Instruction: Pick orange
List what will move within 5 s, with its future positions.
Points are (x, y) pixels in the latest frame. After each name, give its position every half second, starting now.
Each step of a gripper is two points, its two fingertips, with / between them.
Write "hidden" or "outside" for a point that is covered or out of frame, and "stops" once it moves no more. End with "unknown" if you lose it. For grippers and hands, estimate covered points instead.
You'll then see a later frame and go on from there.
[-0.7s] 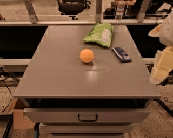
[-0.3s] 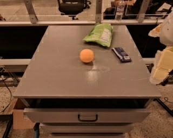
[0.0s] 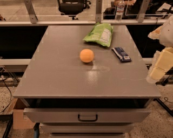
orange: (87, 56) (87, 56) (87, 56) (87, 56) (87, 56) (87, 56) (87, 56) (87, 56) (86, 56) (83, 56) (82, 47)
robot gripper: (150, 81)/(149, 36) (131, 75)/(139, 41) (119, 72)/(131, 42) (110, 69)/(124, 40) (102, 66)/(117, 38) (93, 66)/(107, 37) (87, 66)/(100, 38) (83, 66)/(94, 42) (81, 64)/(87, 49) (79, 60)/(83, 49) (79, 51)/(83, 40)

